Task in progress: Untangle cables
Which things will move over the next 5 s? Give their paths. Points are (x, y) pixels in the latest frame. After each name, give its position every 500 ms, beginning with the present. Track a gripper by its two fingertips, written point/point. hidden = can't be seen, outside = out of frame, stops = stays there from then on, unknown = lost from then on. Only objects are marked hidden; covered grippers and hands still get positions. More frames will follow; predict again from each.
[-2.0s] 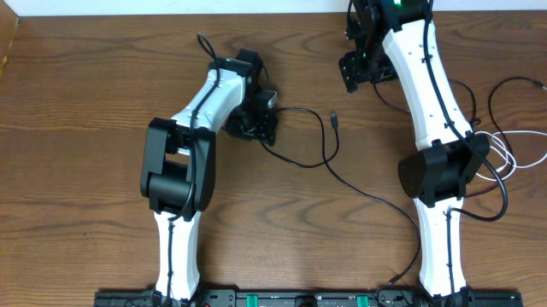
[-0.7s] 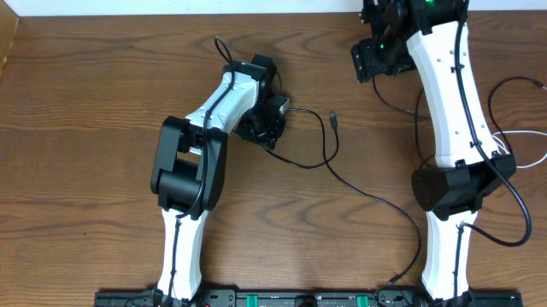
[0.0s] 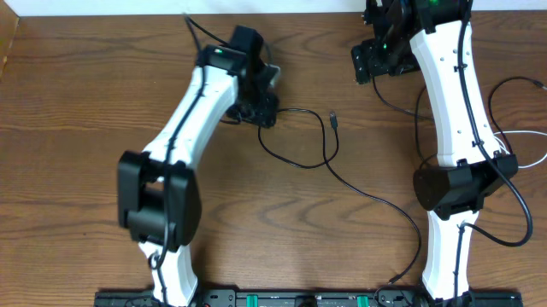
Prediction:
black USB cable: (335, 174) (335, 174) (335, 174) (335, 174) (335, 174) (335, 174) (335, 174) (336, 174) (338, 172) (334, 155) (342, 124)
robot's left gripper: (253, 114)/(273, 120) (206, 85)/(231, 89) (198, 83)/(231, 87) stops
robot's right gripper: (359, 77)/(396, 69) (347, 97)/(380, 89) (322, 130)/(352, 118) (324, 154)/(351, 142) (320, 172)/(345, 159) (324, 183)/(348, 171) (328, 190)/(351, 179) (336, 186)/(346, 182) (340, 183)/(340, 183) (334, 159)/(334, 159) (356, 96)/(356, 96)

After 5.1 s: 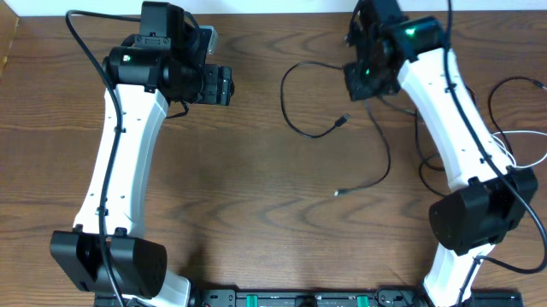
black USB cable: (344, 118) (368, 104) (409, 111) (439, 100) stops
robot's right gripper: (360, 85)/(360, 85) (405, 33)/(405, 33) (501, 61)/(501, 61) outside outside (502, 63)/(541, 71) (437, 109)/(443, 109) (415, 136)/(446, 137) (416, 152)/(448, 154) (430, 155)/(462, 159) (433, 161)/(454, 164)

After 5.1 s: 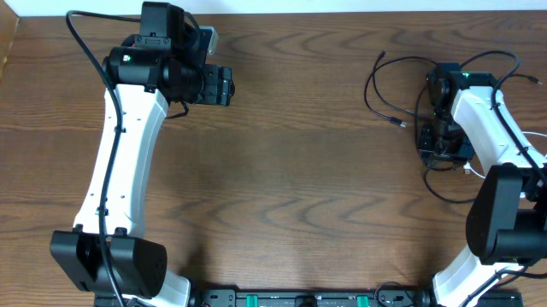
black USB cable: (438, 103) (438, 103) (438, 103) (439, 103) (439, 103) (444, 99) (449, 95) (452, 95) stops
long black cable: (460, 130) (460, 130) (460, 130) (460, 129) (460, 128) (462, 123) (464, 116) (467, 117) (470, 124) stops
robot's right gripper: (435, 161)/(452, 164) (438, 160)/(448, 161) (428, 161)/(463, 168) (445, 174)/(445, 174) (436, 168)/(436, 168) (448, 108)/(448, 108) (526, 116)/(526, 116) outside outside (476, 91)/(518, 102) (412, 87)/(454, 87)

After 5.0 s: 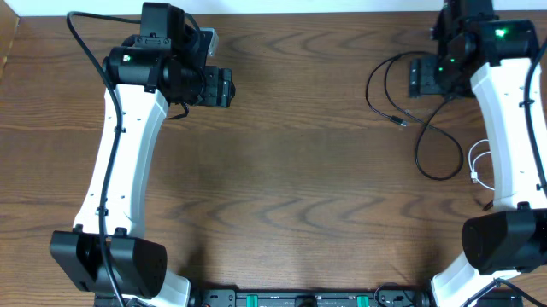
robot's right gripper: (412, 87)/(454, 87) (405, 92)/(413, 91) (385, 107)/(390, 106) (359, 104)/(378, 100) (350, 105)/(368, 101) (348, 110)/(365, 106) (345, 109)/(363, 106) (347, 111)/(364, 108) (347, 115)/(364, 111) (355, 114)/(374, 110) (379, 111)/(399, 110)

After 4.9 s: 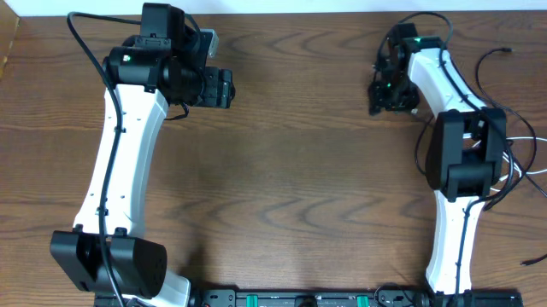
black USB cable: (462, 95) (465, 91) (468, 89) (473, 87) stops
long black cable: (472, 125) (480, 128) (497, 131) (519, 132) (527, 130) (529, 129) stops
white cable: (503, 162) (505, 162) (508, 163) (533, 171) (543, 170) stops
robot's left gripper: (199, 87)/(232, 91) (199, 87)/(232, 91) (199, 87)/(232, 91) (199, 87)/(232, 91) (199, 86)/(232, 91) (199, 86)/(232, 92) (199, 86)/(232, 91) (199, 83)/(232, 89) (199, 66)/(232, 73) (195, 16)/(230, 31) outside/(224, 14)
robot's right gripper: (373, 111)/(394, 110) (404, 110)/(424, 112) (450, 117)/(472, 122) (499, 132)/(520, 143) (480, 124)/(505, 135) (433, 113)/(459, 118) (438, 71)/(470, 73) (392, 77)/(424, 72) (394, 76)/(427, 72) (399, 74)/(432, 69) (401, 73)/(434, 68)

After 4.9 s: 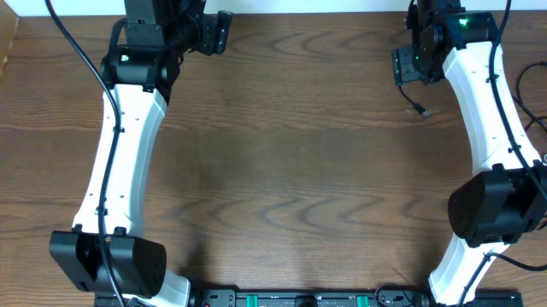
robot's left gripper: outside/(226, 15) (179, 19)/(217, 32) (170, 43)/(211, 54) (164, 58)/(206, 67) (141, 74)/(191, 84) (142, 123)/(187, 126) (149, 136)/(202, 139) (142, 138)/(196, 139) (145, 141)/(200, 145) (141, 146)/(196, 150) (133, 156)/(189, 159)
robot's right gripper: (400, 73)/(433, 68) (401, 74)/(435, 69) (401, 77)/(436, 72) (402, 78)/(436, 73) (399, 83)/(437, 76) (407, 70)/(459, 63) (419, 80)/(472, 72) (420, 72)/(474, 64) (420, 67)/(473, 61) stops

